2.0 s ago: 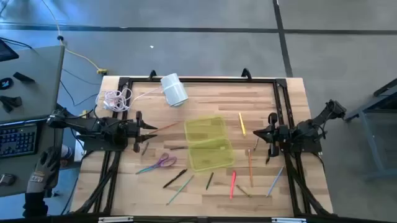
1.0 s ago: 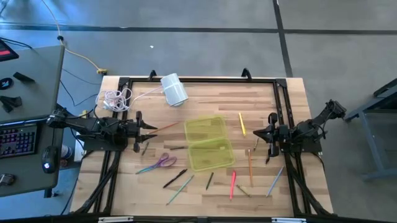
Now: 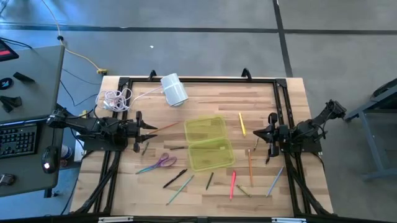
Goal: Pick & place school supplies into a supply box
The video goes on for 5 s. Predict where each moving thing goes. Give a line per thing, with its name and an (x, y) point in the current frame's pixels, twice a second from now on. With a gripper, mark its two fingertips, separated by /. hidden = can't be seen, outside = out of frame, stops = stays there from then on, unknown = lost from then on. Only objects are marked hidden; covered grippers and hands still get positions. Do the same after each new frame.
robot's left gripper: (158, 129)/(157, 136) (158, 129)/(157, 136) (158, 129)/(157, 136) (158, 129)/(157, 136) (157, 128)/(157, 135) (156, 122)/(156, 128) (155, 115)/(156, 120) (155, 111)/(158, 116) (155, 111)/(158, 116) (154, 109)/(157, 114) (151, 103)/(153, 108)
robot's right gripper: (253, 133)/(253, 133) (253, 133)/(253, 133) (253, 133)/(253, 133) (253, 133)/(253, 133) (253, 133)/(253, 133) (253, 132)/(253, 132) (256, 120)/(256, 120) (256, 120)/(256, 120) (259, 116)/(259, 116) (258, 117)/(259, 114) (247, 116)/(250, 111)

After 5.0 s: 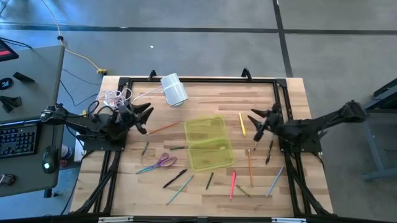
yellow marker: (242, 125) (242, 125) hidden hidden hidden hidden hidden (218, 150) stops
robot's left gripper: (151, 103)/(153, 108) (150, 103)/(153, 108) (150, 102)/(153, 108) (150, 106)/(153, 113) (155, 109)/(158, 115) (154, 106)/(158, 113) (154, 106)/(158, 113) (154, 106)/(158, 113) (159, 122)/(161, 129) (162, 146)/(164, 152) (163, 151)/(164, 157)
robot's right gripper: (247, 116)/(250, 111) (242, 128)/(246, 124) (243, 129)/(247, 125) (242, 128)/(246, 124) (243, 129)/(246, 126) (247, 126)/(248, 125) (220, 139)/(220, 138) (219, 153)/(219, 151) (212, 151)/(212, 146) (209, 137)/(209, 132) (211, 133)/(211, 128)

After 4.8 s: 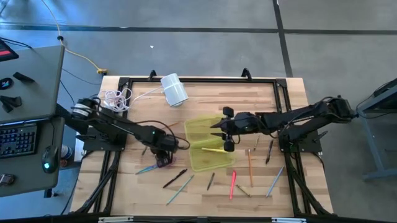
yellow marker: (215, 150) (215, 150) (215, 150) (218, 150) (220, 149) (222, 149) (223, 147) hidden (204, 150) stops
purple and blue scissors: (159, 164) (159, 162) (162, 160) (179, 153) (196, 145) (209, 141) (213, 146) (205, 150) (202, 154) stops
translucent green supply box: (209, 144) (209, 144) (210, 144) (212, 144) (214, 144) (216, 144) (214, 144) (204, 143) (201, 143) stops
black crayon: (177, 148) (177, 148) (177, 148) (177, 148) (177, 148) (177, 148) (177, 148) (175, 147) (168, 141) (166, 137) (166, 137)
robot's left gripper: (162, 152)/(164, 157) (164, 152)/(164, 154) (169, 151)/(169, 151) (202, 138)/(202, 139) (216, 138)/(216, 138) (217, 128)/(217, 129) (225, 143)/(225, 144) (216, 139)/(216, 142) (213, 139)/(212, 145) (197, 132)/(196, 135) (168, 112)/(169, 115)
robot's right gripper: (211, 134)/(211, 129) (211, 133)/(211, 128) (211, 133)/(211, 128) (227, 135)/(228, 131) (233, 136)/(234, 132) (234, 136)/(235, 132) (238, 136)/(240, 132) stops

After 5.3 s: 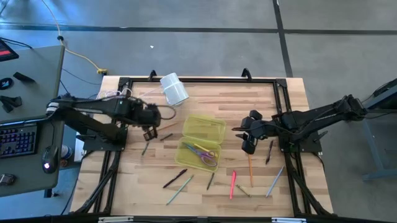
robot's left gripper: (152, 120)/(153, 122) (161, 128)/(162, 130) (167, 126)/(169, 130) (167, 121)/(170, 127) (170, 120)/(172, 125) (166, 122)/(169, 127) (165, 120)/(169, 124) (170, 116)/(174, 120) stops

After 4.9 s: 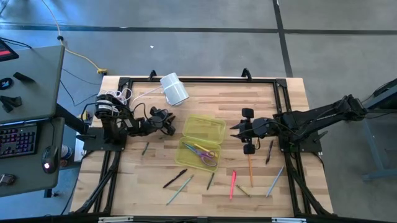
dark green crayon: (145, 149) (145, 149) (145, 149) (145, 149) (145, 149) (145, 149) (145, 149) (145, 149) (147, 153) (148, 162) (148, 173)
robot's left gripper: (170, 118)/(173, 122) (175, 123)/(175, 124) (174, 122)/(174, 122) (172, 119)/(174, 122) (166, 126)/(168, 129) (164, 125)/(167, 128) (166, 124)/(168, 127) (163, 126)/(166, 129) (163, 126)/(165, 128) (166, 125)/(167, 125) (178, 123)/(178, 124)

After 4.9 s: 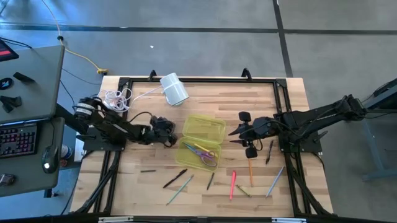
dark green crayon: (148, 171) (148, 178) stops
robot's left gripper: (174, 124)/(175, 125) (190, 127)/(190, 127) (197, 128)/(198, 132) stops
robot's right gripper: (230, 141)/(229, 136) (230, 142)/(229, 137) (229, 142)/(228, 137) (240, 152)/(241, 148) (260, 137)/(263, 135) (257, 132)/(261, 131) (257, 137)/(260, 135) (257, 136)/(259, 135) (257, 137)/(261, 136) (254, 139)/(258, 139) (250, 136)/(250, 136)

